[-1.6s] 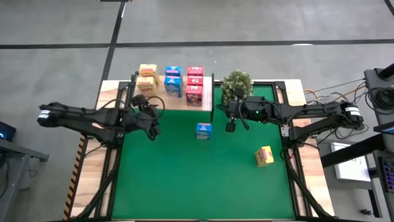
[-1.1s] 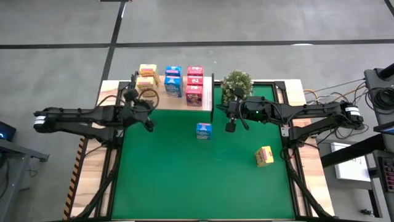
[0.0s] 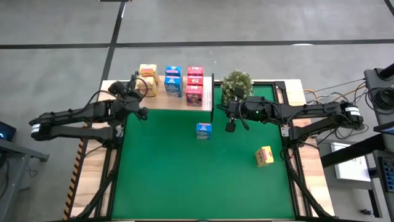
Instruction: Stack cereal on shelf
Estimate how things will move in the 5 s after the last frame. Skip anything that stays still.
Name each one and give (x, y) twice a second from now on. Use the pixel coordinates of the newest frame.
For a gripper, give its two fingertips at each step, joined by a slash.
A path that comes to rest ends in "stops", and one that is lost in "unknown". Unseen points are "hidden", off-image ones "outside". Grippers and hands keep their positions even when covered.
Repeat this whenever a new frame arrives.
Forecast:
robot's left gripper: (139, 89)/(139, 89) (141, 88)/(141, 88) (142, 87)/(142, 87) (152, 93)/(152, 93) (151, 90)/(151, 90) (154, 92)/(154, 92) (163, 100)/(163, 100) (159, 108)/(159, 108) (161, 112)/(161, 112) stops
robot's right gripper: (215, 106)/(215, 106) (216, 107)/(216, 106) (216, 107)/(216, 106) (216, 107)/(216, 107) (216, 107)/(216, 107) (216, 107)/(216, 107) (214, 110)/(214, 109) (209, 117)/(209, 117) (200, 121)/(200, 120) (207, 132)/(207, 131) (204, 134)/(205, 125)

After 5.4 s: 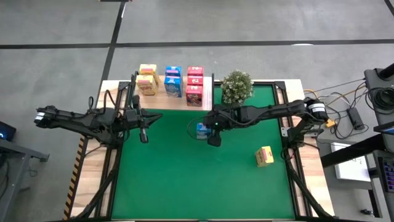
blue cereal box: (204, 131) (204, 131) (204, 131) (197, 134) (185, 114) (177, 101) (173, 96) stops
robot's right gripper: (204, 134)/(207, 121) (202, 135)/(205, 123) (203, 132)/(204, 126) (197, 134)/(198, 128) (185, 115)/(186, 108) (179, 102)/(180, 96) (174, 97)/(175, 90) (171, 101)/(172, 95) (172, 98)/(172, 91) stops

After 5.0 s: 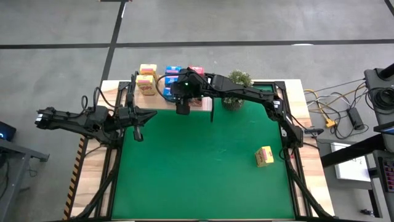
robot's left gripper: (156, 111)/(156, 111) (157, 112)/(157, 112) (160, 107)/(160, 107) (160, 107)/(160, 107) (160, 107)/(160, 107) (155, 97)/(155, 97) (160, 98)/(160, 98) (163, 98)/(163, 98) stops
robot's right gripper: (171, 99)/(172, 88) (173, 95)/(174, 83) (178, 84)/(179, 83) (178, 87)/(178, 87) (177, 87)/(177, 87) (176, 90)/(176, 89) (177, 97)/(177, 97) (181, 102)/(181, 102) (181, 108)/(181, 108) stops

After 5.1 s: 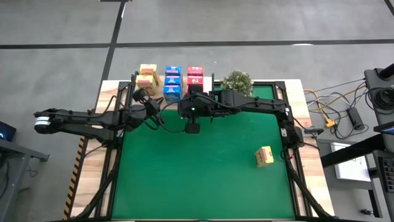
yellow cereal box: (264, 156) (264, 156) (264, 156) (264, 156) (264, 156) (264, 157) (261, 158) (225, 147) (188, 139) (182, 139) (183, 138)
robot's left gripper: (163, 97)/(163, 97) (161, 101)/(161, 101) (159, 108)/(159, 108) (159, 107)/(159, 107) (159, 108)/(159, 108) (159, 108)/(159, 108) (159, 108)/(159, 108) (162, 111)/(162, 111) (167, 123)/(167, 130) (175, 130)/(176, 141) (179, 132)/(181, 143)
robot's right gripper: (182, 109)/(182, 109) (201, 129)/(201, 128) (228, 152)/(228, 152) (261, 148)/(261, 147) (263, 153)/(271, 150) (261, 160)/(274, 155) (260, 158)/(266, 156) (219, 139)/(221, 136) (195, 140)/(195, 135) (188, 140)/(187, 135) (188, 139)/(188, 134)

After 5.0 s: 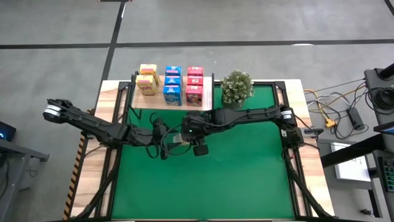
yellow cereal box: (183, 138) (183, 138) (181, 136) (170, 127) (152, 111) (146, 102) (145, 101) (144, 99) stops
robot's left gripper: (179, 132)/(181, 143) (183, 134)/(185, 144) (183, 136)/(184, 141) (165, 121)/(167, 127) (147, 109)/(149, 115) (142, 102)/(146, 106) (143, 103)/(148, 107) (141, 101)/(146, 104) (140, 98)/(146, 101) (137, 95)/(145, 99) (135, 89)/(143, 95)
robot's right gripper: (188, 139)/(188, 134) (188, 139)/(187, 134) (188, 140)/(187, 132) (199, 131)/(198, 122) (205, 132)/(204, 123) stops

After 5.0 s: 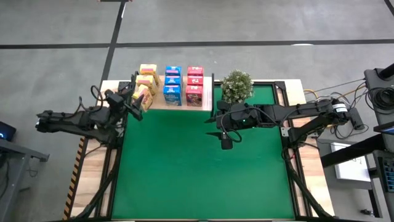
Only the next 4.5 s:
robot's left gripper: (135, 89)/(143, 95) (141, 88)/(149, 94) (129, 95)/(139, 99) (134, 90)/(144, 96) (136, 86)/(146, 93) (135, 86)/(146, 93) (136, 89)/(145, 96) (136, 90)/(144, 97) (139, 93)/(143, 102) (140, 93)/(141, 102)

